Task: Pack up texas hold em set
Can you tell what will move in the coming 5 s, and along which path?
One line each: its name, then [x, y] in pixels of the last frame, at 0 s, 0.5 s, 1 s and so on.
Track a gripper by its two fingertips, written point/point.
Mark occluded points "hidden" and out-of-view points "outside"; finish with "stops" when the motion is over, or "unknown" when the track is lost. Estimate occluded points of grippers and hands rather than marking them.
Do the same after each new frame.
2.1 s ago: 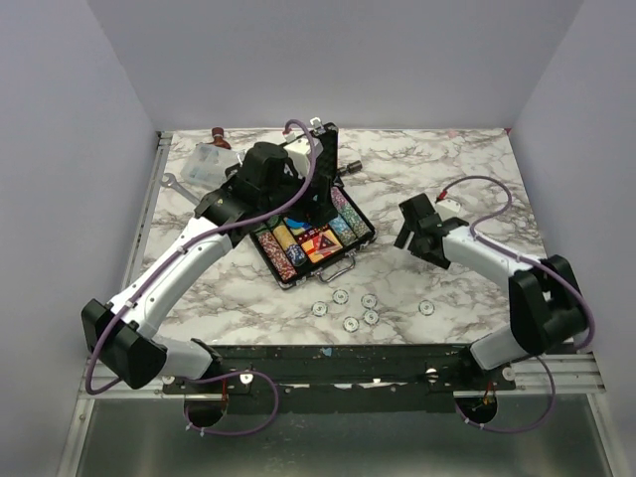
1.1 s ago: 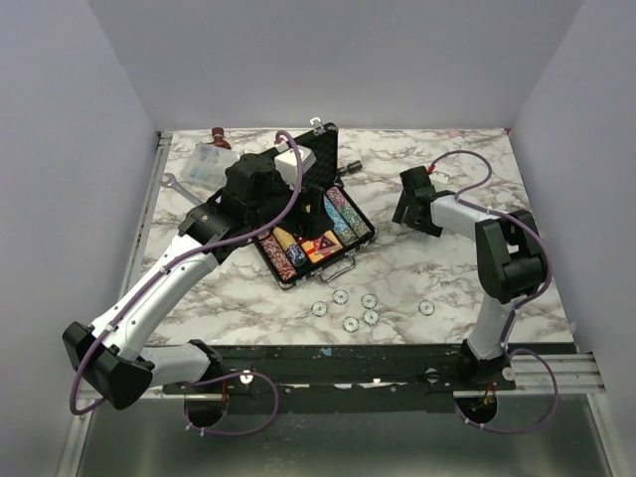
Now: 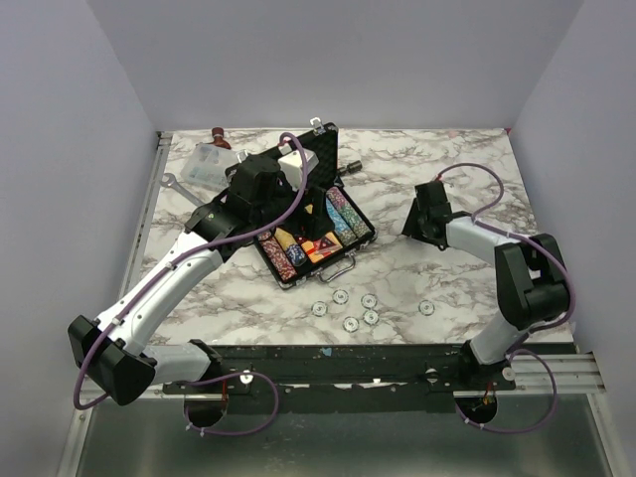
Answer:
robot's left gripper: [309, 213]/[334, 225] [303, 210]/[330, 222] [292, 201]/[321, 213] [292, 202]/[321, 213] [293, 202]/[321, 214] [294, 203]/[323, 215] [295, 204]/[323, 215] [297, 204]/[325, 215] [309, 213]/[335, 223] [313, 217]/[338, 227] [314, 218]/[339, 227]
robot's right gripper: [408, 231]/[422, 235] [362, 211]/[375, 215] [303, 215]/[315, 218] [296, 213]/[307, 216] [288, 212]/[298, 216] [304, 212]/[316, 215] [301, 213]/[323, 217] [336, 212]/[362, 216] [400, 276]/[427, 296] [407, 301]/[437, 321] [411, 302]/[437, 319]

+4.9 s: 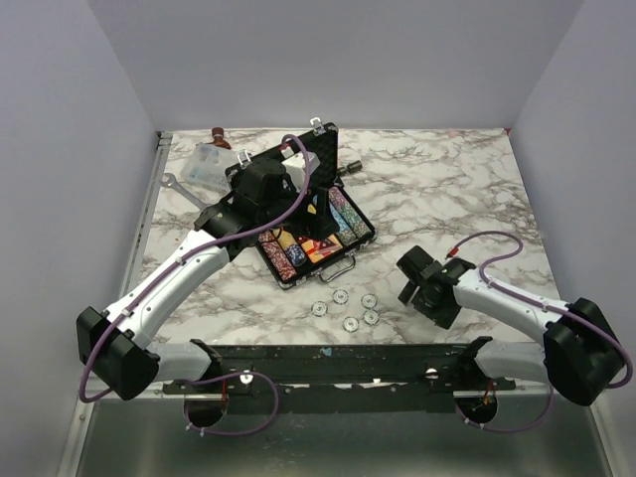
white poker chip: hidden hidden [425, 307] [422, 305] [415, 300] hidden [405, 295] [405, 295] [402, 294] [399, 293] [398, 292]
robot's right gripper: [409, 303]/[436, 321] [410, 297]/[432, 311] [414, 295]/[435, 311] [420, 298]/[431, 307] [412, 295]/[423, 301] [385, 290]/[394, 294] [391, 290]/[419, 301] [395, 292]/[418, 300] [391, 291]/[410, 296] [390, 296]/[408, 298] [392, 296]/[405, 297]

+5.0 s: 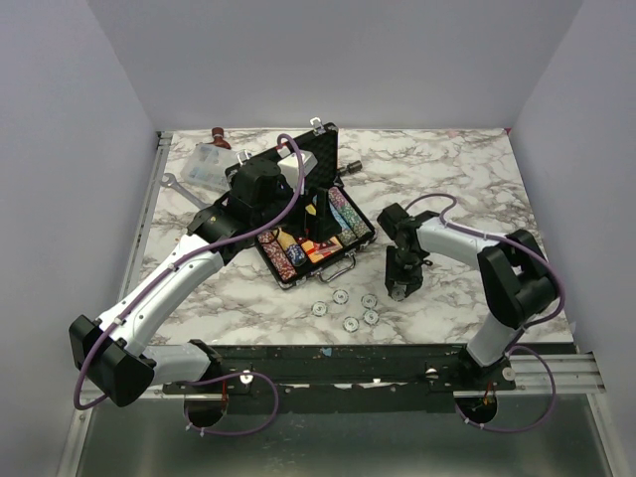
white poker chip: [397, 292] [386, 293] [369, 295] [368, 298] [369, 299] hidden hidden [369, 299] hidden hidden hidden
robot's right gripper: [392, 296]/[405, 297] [389, 292]/[401, 293] [364, 293]/[376, 294] [359, 297]/[376, 298] [358, 312]/[379, 313] [358, 316]/[376, 317] [358, 316]/[375, 317] [353, 308]/[373, 310] [358, 312]/[377, 313] [357, 317]/[375, 318] [358, 316]/[372, 317]

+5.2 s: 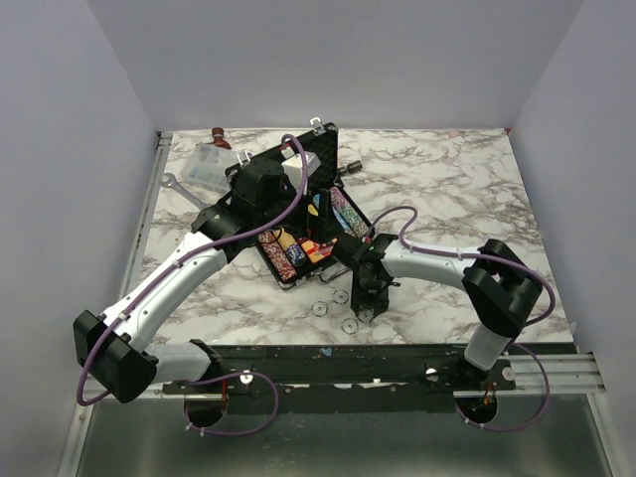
white poker chip: [365, 314] [364, 300] [368, 298] hidden hidden [369, 298] hidden hidden [369, 298] stops
white poker chip: [349, 325] [349, 325] [349, 325] [349, 325] [349, 325] [349, 325] [351, 320] [356, 313] [369, 296] stops
robot's left gripper: [316, 219]/[344, 230] [316, 219]/[344, 230] [316, 219]/[344, 230] [316, 219]/[344, 230] [312, 217]/[341, 228] [312, 217]/[341, 228] [312, 217]/[341, 228] [312, 217]/[341, 228] [312, 216]/[341, 227] [310, 216]/[340, 226] [281, 206]/[314, 209]
robot's right gripper: [360, 314]/[373, 315] [359, 300]/[372, 301] [361, 295]/[376, 296] [355, 298]/[380, 299] [341, 326]/[366, 325] [340, 325]/[360, 324] [341, 324]/[356, 324] [351, 309]/[365, 310] [363, 291]/[378, 293] [359, 290]/[378, 292] [338, 289]/[360, 289]

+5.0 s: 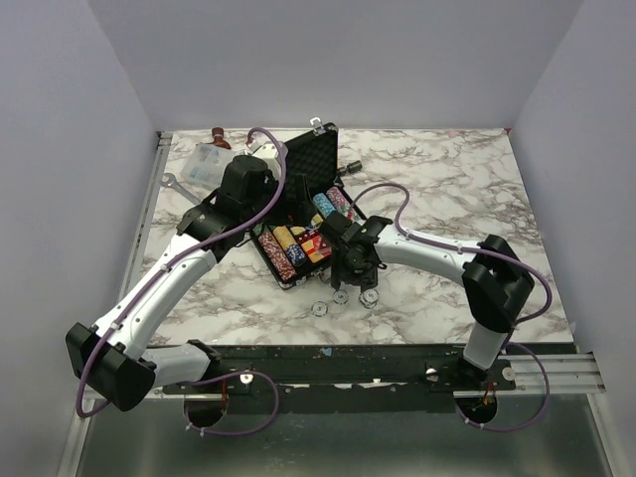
white poker chip: [340, 296] [340, 296] [340, 296] [340, 296] [341, 295] [348, 291] [365, 295] stops
robot's left gripper: [281, 206]/[315, 209] [273, 204]/[307, 204] [273, 204]/[307, 204] [275, 204]/[309, 206] [275, 205]/[310, 206] [277, 205]/[311, 207] [278, 205]/[311, 207] [279, 206]/[312, 208] [274, 205]/[308, 205] [269, 203]/[303, 202] [269, 203]/[303, 202]
robot's right gripper: [339, 289]/[361, 289] [328, 292]/[351, 292] [330, 294]/[349, 293] [331, 296]/[349, 296] [334, 296]/[348, 295] [338, 286]/[353, 285] [364, 294]/[378, 294] [360, 292]/[379, 292] [324, 291]/[351, 287] [306, 306]/[330, 301] [309, 309]/[329, 304]

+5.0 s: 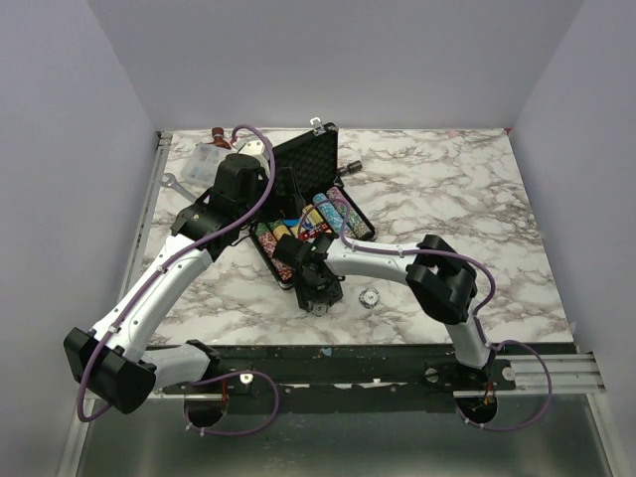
white poker chip: [319, 308] [319, 308] [322, 306] [339, 298] [369, 294] stops
robot's right gripper: [309, 309]/[329, 304] [312, 309]/[328, 306] [316, 307]/[329, 305] [333, 294]/[346, 292] [366, 290]/[380, 290] [361, 290]/[378, 290] [352, 278]/[386, 285] [370, 280]/[395, 305] [364, 284]/[384, 311] stops

